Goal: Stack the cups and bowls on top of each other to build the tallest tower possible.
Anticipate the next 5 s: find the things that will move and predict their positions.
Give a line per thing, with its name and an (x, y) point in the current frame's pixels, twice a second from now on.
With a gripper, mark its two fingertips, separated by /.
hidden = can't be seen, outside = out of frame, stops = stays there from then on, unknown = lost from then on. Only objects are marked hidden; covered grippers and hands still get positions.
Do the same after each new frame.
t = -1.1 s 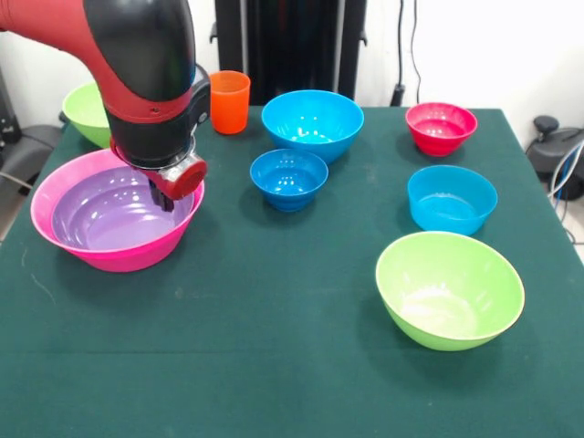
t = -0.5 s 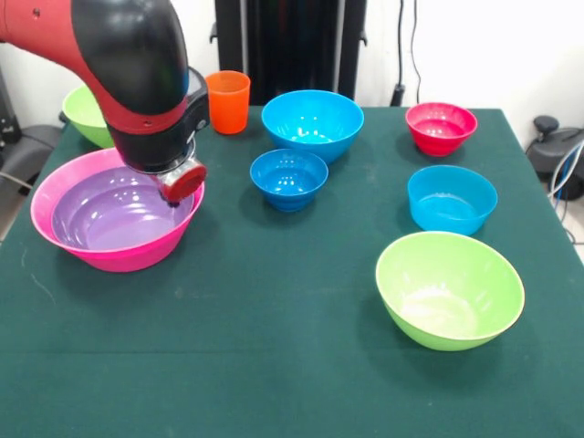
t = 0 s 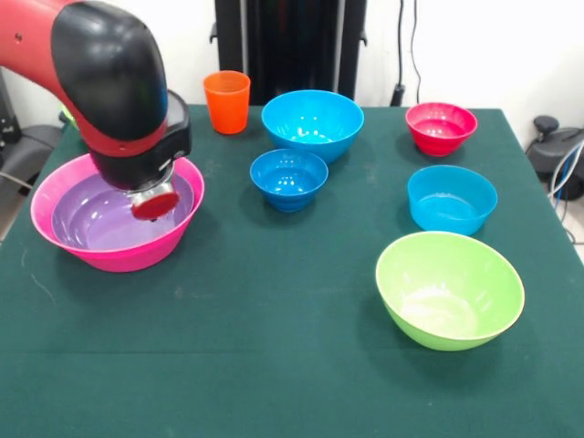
gripper: (148, 213)/(148, 213) (139, 232)/(139, 232) (132, 239)/(132, 239) (132, 240)/(132, 240) (134, 246)/(134, 246) (146, 231)/(146, 231) (111, 197)/(111, 197) (68, 140)/(68, 140) (51, 108)/(51, 108) (0, 122)/(0, 122) (18, 110)/(18, 110)

